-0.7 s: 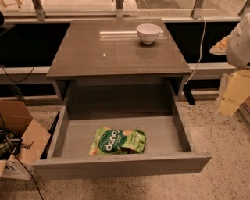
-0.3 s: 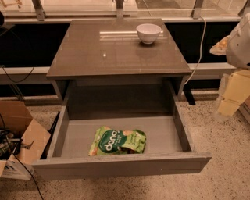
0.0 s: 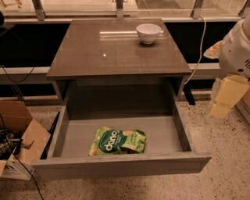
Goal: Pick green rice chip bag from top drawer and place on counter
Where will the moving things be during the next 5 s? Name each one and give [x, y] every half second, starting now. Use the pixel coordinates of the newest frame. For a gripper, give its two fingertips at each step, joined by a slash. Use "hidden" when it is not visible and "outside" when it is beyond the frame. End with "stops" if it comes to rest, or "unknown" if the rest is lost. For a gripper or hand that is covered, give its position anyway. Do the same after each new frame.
robot gripper with yellow fingers: [214, 121]/[204, 55] [202, 122]/[197, 57] [190, 125]/[186, 62] [176, 129]/[174, 69] [163, 132]/[162, 76] [156, 135]/[157, 82] [141, 135]/[146, 85] [135, 137]/[143, 90] [129, 139]/[140, 96] [124, 143]/[137, 103] [123, 149]/[136, 111]

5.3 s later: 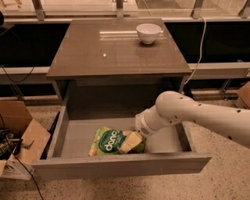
green rice chip bag: [118, 142] [116, 142] [117, 138] [122, 126] [133, 99] [144, 71] [143, 57] [135, 49] [127, 41] [113, 45] [108, 47]
robot gripper with yellow fingers: [122, 152]/[136, 116] [120, 152]/[132, 124] [121, 144]/[129, 126] [126, 128]/[131, 117] [137, 101]/[143, 89] [149, 73]/[155, 61] [148, 59]/[154, 47] [140, 52]/[146, 41] [132, 45]/[139, 35] [118, 48]/[124, 38] [112, 50]/[118, 40]

